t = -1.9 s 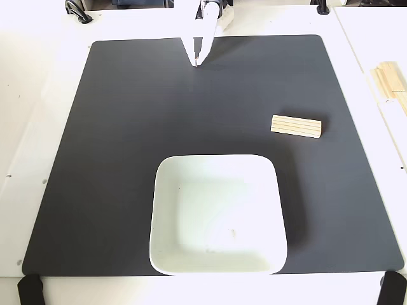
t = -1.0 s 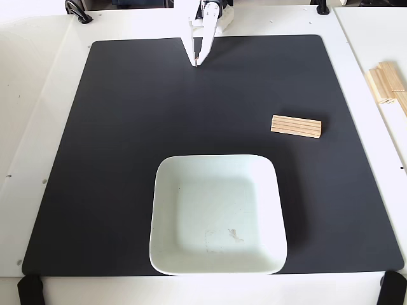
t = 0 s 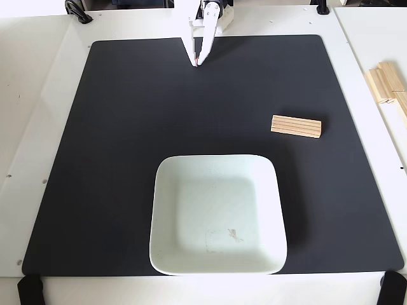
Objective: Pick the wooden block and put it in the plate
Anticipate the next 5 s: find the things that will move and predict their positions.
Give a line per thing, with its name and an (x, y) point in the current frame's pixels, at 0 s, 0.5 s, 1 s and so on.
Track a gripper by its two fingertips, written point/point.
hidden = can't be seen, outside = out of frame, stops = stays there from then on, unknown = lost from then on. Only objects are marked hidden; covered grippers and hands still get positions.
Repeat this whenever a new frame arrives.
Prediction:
wooden block: (296, 126) (296, 126) (296, 126) (296, 126) (296, 126) (296, 126) (296, 126) (296, 125) (296, 124) (296, 122) (280, 108)
white robot gripper: (194, 65)/(199, 64) (223, 34)/(226, 33) (254, 36)/(257, 36) (287, 62)/(292, 62) (294, 95)/(290, 83) (301, 128)/(289, 104) (299, 136)/(291, 112) (296, 138)/(290, 115) (294, 135)/(289, 115) (292, 133)/(288, 114) (273, 117)/(276, 103)

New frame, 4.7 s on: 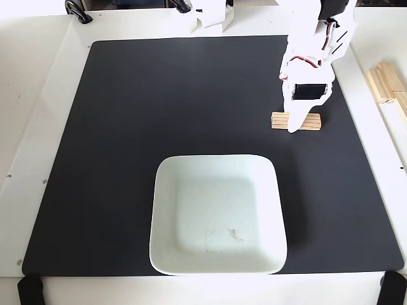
wooden block: (296, 121) (269, 99) (242, 77) (222, 81) (228, 172) (229, 189) (242, 207) (244, 208) stops
white robot gripper: (291, 132)/(287, 114) (260, 108)/(269, 96) (229, 83)/(251, 78) (206, 85)/(238, 84) (211, 176)/(244, 172) (212, 189)/(247, 186) (213, 186)/(262, 180) (212, 173)/(238, 169) (212, 150)/(219, 148) (216, 85)/(222, 83) (215, 63)/(221, 61)

